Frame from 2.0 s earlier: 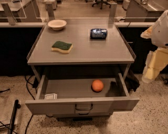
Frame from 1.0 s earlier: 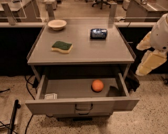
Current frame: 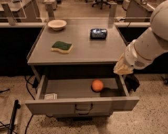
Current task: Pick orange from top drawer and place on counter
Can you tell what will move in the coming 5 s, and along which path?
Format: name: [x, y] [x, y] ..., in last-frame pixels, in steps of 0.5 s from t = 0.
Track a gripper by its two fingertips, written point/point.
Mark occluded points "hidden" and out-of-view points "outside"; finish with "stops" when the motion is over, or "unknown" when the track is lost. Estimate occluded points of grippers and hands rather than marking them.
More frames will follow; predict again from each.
robot gripper: [115, 72]/[114, 69] [113, 73]/[113, 70] [110, 75]/[110, 72] [105, 79]/[105, 76] [101, 83]/[101, 80] [98, 85]/[99, 82] [97, 85]/[97, 82] [97, 90]/[98, 75] [97, 92]/[99, 74] [97, 93]/[99, 75] [97, 94]/[99, 76]

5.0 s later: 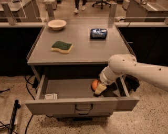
orange: [98, 86] [98, 86] [97, 86] [98, 86] [98, 85] [97, 82] [94, 73] [94, 70] [92, 62] [92, 53] [92, 46]
robot gripper: [97, 94]/[99, 76] [97, 93]/[98, 79] [97, 93]/[97, 82] [98, 92]/[97, 81] [99, 91]/[98, 80] [98, 88]/[98, 77] [96, 81]/[95, 68] [95, 78]/[94, 63] [94, 70]/[93, 55] [93, 61]/[93, 46] [93, 54]/[93, 40]

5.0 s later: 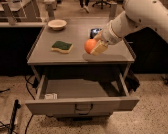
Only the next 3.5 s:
orange: [92, 46] [91, 45] [92, 47] [92, 49] [92, 49] [92, 49] [93, 49] [92, 50]
robot gripper: [93, 54]/[93, 40] [92, 52]/[92, 40] [92, 54]/[93, 41] [92, 56]/[94, 44] [92, 56]/[94, 44] [92, 57]/[94, 44] [92, 57]/[94, 44] [93, 61]/[98, 39]

